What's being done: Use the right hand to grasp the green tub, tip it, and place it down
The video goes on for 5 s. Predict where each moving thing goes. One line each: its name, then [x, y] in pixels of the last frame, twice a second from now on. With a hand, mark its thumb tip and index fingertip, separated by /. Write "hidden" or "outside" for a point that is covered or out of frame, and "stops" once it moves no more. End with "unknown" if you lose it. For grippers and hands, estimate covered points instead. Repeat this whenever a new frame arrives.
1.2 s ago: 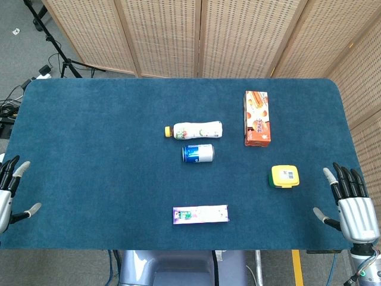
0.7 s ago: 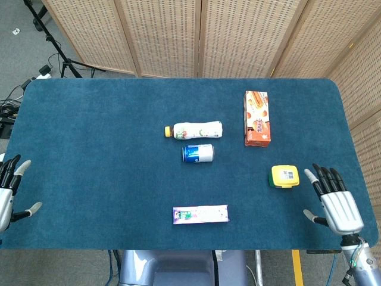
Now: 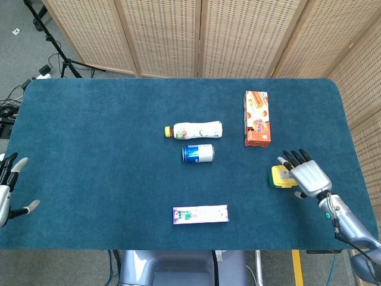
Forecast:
green tub with yellow lid: [284, 176] [284, 176] [281, 176] [269, 175] [260, 175] [259, 177] [265, 183] [268, 184] [268, 184] [268, 184] [263, 184]
left robot hand: [39, 201]/[27, 159] [40, 200]/[28, 158] [40, 199]/[27, 157] [40, 200]/[27, 157] [42, 201]/[31, 159] [44, 202]/[34, 160] [45, 203]/[36, 161] [45, 203]/[35, 161] [43, 203]/[33, 160] [42, 202]/[32, 160] [41, 201]/[30, 159]
right robot hand: [296, 193]/[279, 158] [291, 190]/[276, 158] [283, 189]/[272, 161] [269, 187]/[265, 161] [259, 187]/[258, 162] [259, 190]/[258, 166] [271, 197]/[267, 167] [278, 200]/[270, 163] [273, 199]/[255, 167] [268, 196]/[253, 169] [260, 194]/[249, 172]

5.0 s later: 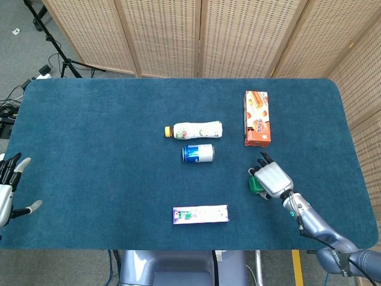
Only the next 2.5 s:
green tub with yellow lid: [263, 184] [252, 180] [259, 176] [267, 178] [276, 181] [270, 182]
right robot hand: [260, 194]/[249, 172] [250, 190]/[245, 167] [256, 183]/[256, 162] [268, 181]/[266, 157] [280, 179]/[274, 153] [285, 194]/[290, 153]

